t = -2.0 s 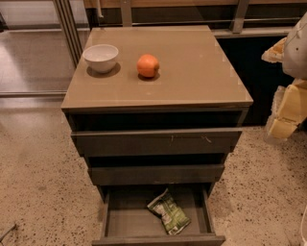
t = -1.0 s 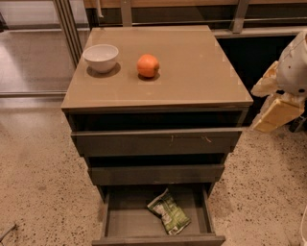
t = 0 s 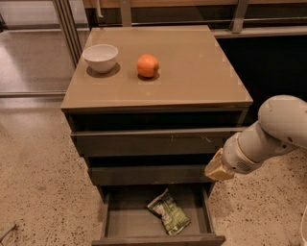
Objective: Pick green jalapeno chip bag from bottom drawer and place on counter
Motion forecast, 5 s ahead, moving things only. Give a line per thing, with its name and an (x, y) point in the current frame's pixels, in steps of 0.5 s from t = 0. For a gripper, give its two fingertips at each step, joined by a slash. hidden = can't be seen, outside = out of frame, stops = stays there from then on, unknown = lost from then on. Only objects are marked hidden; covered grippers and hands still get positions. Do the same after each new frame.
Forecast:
robot gripper with yellow fingers: (206, 169)/(205, 174) (206, 173)/(205, 179) (205, 184)/(205, 188) (201, 186)/(200, 191) (196, 189)/(195, 194) (194, 192)/(193, 196) (188, 198)/(188, 203) (180, 205)/(180, 209) (179, 208)/(178, 212) (176, 208)/(175, 215) (173, 208)/(171, 216)

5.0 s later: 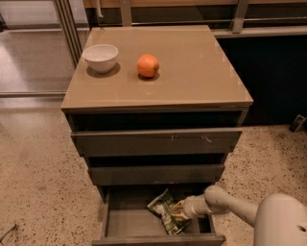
green jalapeno chip bag: (169, 212) (169, 212) (169, 212) (169, 212) (168, 213) (167, 213) (167, 212) (167, 209) (166, 205) (160, 201) (143, 194)
robot gripper with yellow fingers: (173, 208)/(171, 216) (172, 201)/(171, 225) (171, 197)/(170, 229) (171, 198)/(170, 229) (170, 201)/(169, 228) (168, 205)/(167, 221) (168, 206)/(166, 217) (169, 201)/(167, 213) (168, 197)/(166, 209) (162, 193)/(159, 206) (145, 185)/(142, 198)

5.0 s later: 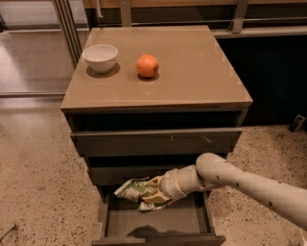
green jalapeno chip bag: (143, 194) (141, 198) (141, 190) (141, 170) (138, 142) (143, 119) (164, 98) (167, 96) (173, 93) (179, 88) (183, 81)
robot gripper with yellow fingers: (145, 185)/(142, 198) (143, 189)/(140, 204) (144, 180)/(140, 196) (142, 159)/(138, 176) (138, 128)/(132, 148) (143, 104)/(136, 125) (165, 83)/(159, 102) (169, 82)/(162, 100) (176, 80)/(168, 95) (183, 76)/(174, 89) (187, 69)/(178, 81)

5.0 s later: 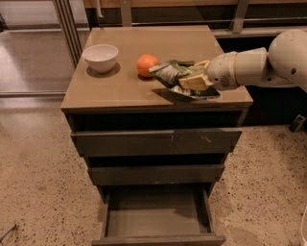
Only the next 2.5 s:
robot gripper with yellow fingers: (187, 69)/(178, 81) (189, 67)/(180, 79) (189, 70)/(181, 81) (190, 70)/(181, 81) (190, 71)/(181, 82) (198, 64)/(180, 94)

